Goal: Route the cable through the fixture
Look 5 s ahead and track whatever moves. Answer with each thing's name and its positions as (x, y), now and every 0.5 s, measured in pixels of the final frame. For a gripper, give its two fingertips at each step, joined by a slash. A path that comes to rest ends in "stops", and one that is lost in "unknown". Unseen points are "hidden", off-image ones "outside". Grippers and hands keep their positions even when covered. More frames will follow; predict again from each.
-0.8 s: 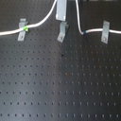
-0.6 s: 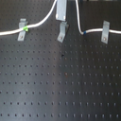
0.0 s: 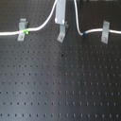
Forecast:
white cable: (60, 24) (60, 24) (59, 24) (59, 24) (59, 25) (58, 26) (58, 26) (57, 26) (57, 27) (57, 27) (57, 28)
robot gripper: outside outside outside (61, 2)/(63, 1) (60, 5)/(62, 5) (59, 9)/(60, 9) (58, 11)/(59, 10) (56, 11)/(57, 10) (56, 13)/(57, 12) (55, 14)/(56, 13) (54, 18)/(55, 17)

